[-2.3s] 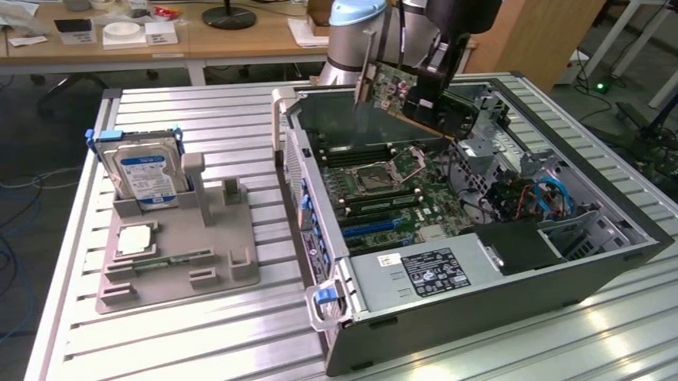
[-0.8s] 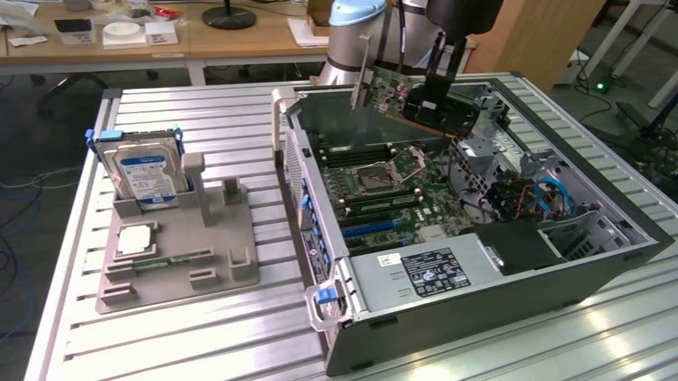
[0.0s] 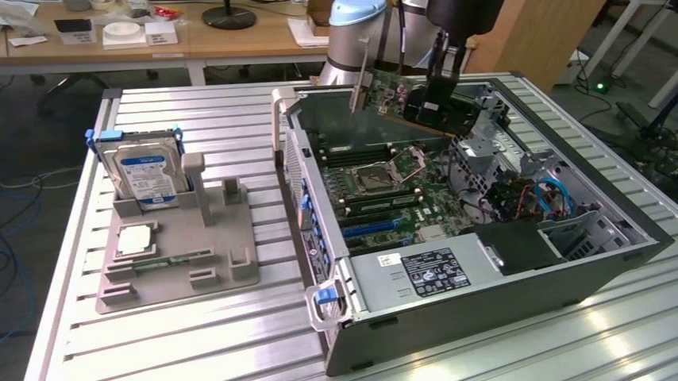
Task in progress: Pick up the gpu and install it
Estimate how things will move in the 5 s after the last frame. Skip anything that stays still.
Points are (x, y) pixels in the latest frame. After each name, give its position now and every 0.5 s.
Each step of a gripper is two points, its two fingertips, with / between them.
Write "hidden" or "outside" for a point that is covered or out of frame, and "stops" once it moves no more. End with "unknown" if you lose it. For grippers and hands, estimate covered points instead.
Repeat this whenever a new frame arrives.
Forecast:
graphics card: (415, 103) (415, 103) (415, 104) (414, 105) (414, 106) (414, 107) (413, 109) (413, 112) (412, 115) (410, 121) (407, 125)
gripper: (426, 114)/(425, 121) (426, 114)/(425, 122) (425, 114)/(426, 122) (425, 115)/(426, 123) (424, 115)/(426, 123) (424, 115)/(427, 124) (424, 116)/(427, 124) (423, 118)/(427, 127) (422, 123)/(426, 132) (419, 126)/(423, 135) (415, 130)/(419, 139)

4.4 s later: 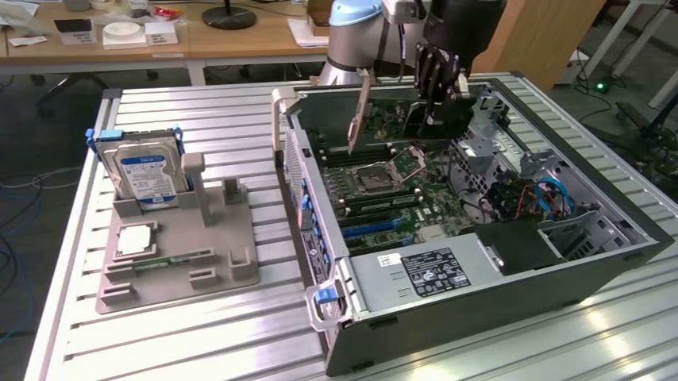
graphics card: (411, 120) (408, 124) (407, 129) (407, 132) (406, 137) (405, 142) (402, 146) (400, 151) (397, 156) (395, 160) (393, 164)
gripper: (420, 126)/(424, 135) (415, 129)/(419, 138) (415, 134)/(419, 143) (415, 136)/(419, 145) (415, 139)/(419, 148) (413, 144)/(418, 153) (413, 149)/(418, 158) (411, 154)/(416, 162) (408, 158)/(413, 167) (402, 164)/(407, 173) (399, 168)/(403, 176)

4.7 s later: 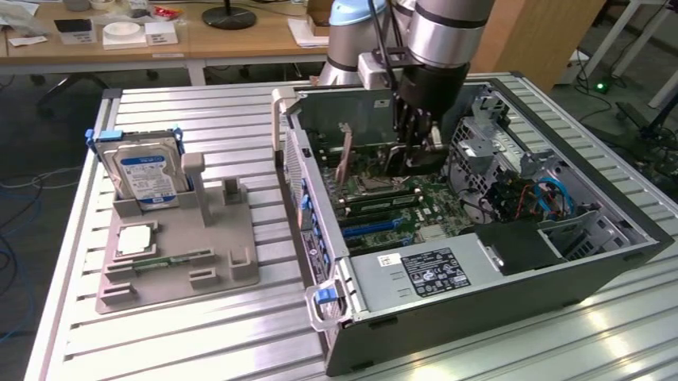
graphics card: (394, 162) (392, 166) (390, 170) (388, 174) (385, 180) (384, 185) (384, 187) (383, 188) (383, 190) stops
gripper: (401, 165)/(405, 174) (396, 169)/(401, 178) (395, 174)/(398, 183) (396, 180)/(400, 189) (394, 185)/(398, 194) (393, 188)/(397, 197) (393, 191)/(396, 201) (392, 191)/(396, 201) (392, 192)/(396, 201) stops

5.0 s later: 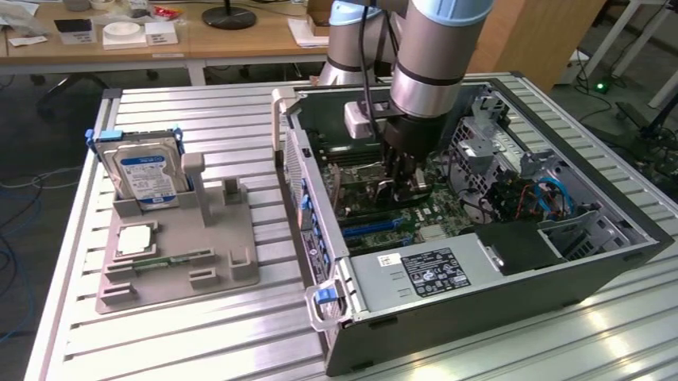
graphics card: (381, 194) (380, 195) (379, 197) (378, 199) (377, 200) (375, 202) (373, 205) (372, 206) stops
gripper: (390, 196)/(394, 205) (389, 198)/(393, 208) (388, 200)/(392, 209) (388, 202)/(391, 211) (386, 203)/(390, 212) (385, 205)/(389, 215) (384, 208)/(387, 217) (382, 209)/(386, 218) stops

